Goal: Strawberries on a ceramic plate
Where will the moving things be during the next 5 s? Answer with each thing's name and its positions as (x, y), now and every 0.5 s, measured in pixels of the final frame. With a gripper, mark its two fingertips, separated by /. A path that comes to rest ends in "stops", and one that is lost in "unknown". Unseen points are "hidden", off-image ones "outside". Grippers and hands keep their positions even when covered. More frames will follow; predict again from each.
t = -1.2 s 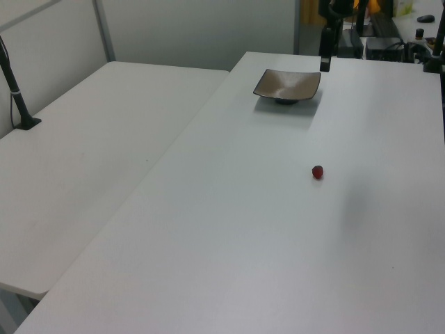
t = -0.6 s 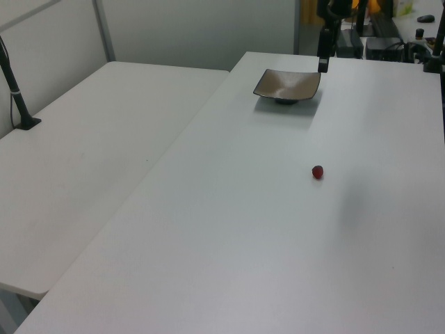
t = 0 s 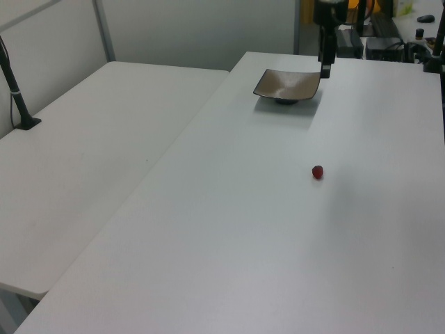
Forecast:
red strawberry: (318, 172) (318, 172) (318, 172) (318, 172) (318, 172) (318, 172) (315, 167) (305, 139) (294, 92) (298, 70) (290, 69)
gripper: (322, 62)/(324, 77) (318, 82)/(327, 97) (312, 112)/(320, 127) (313, 136)/(323, 152) (312, 154)/(323, 170) (311, 164)/(322, 180) (316, 171)/(320, 178) (303, 143)/(307, 151) (292, 90)/(293, 96) (299, 69)/(301, 75) (290, 65)/(290, 72)

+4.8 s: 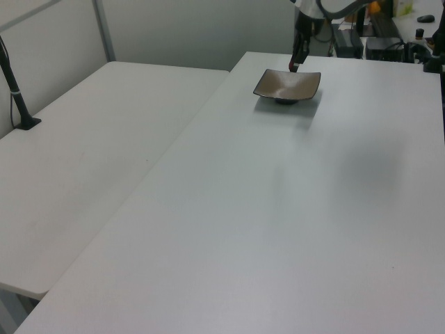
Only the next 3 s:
red strawberry: (293, 67) (285, 72) (285, 82) (287, 86) stops
gripper: (293, 65)/(293, 71) (285, 70)/(285, 76) (284, 80)/(284, 87) (286, 79)/(285, 90) (287, 64)/(286, 83) (309, 46)/(307, 59) (332, 34)/(323, 42)

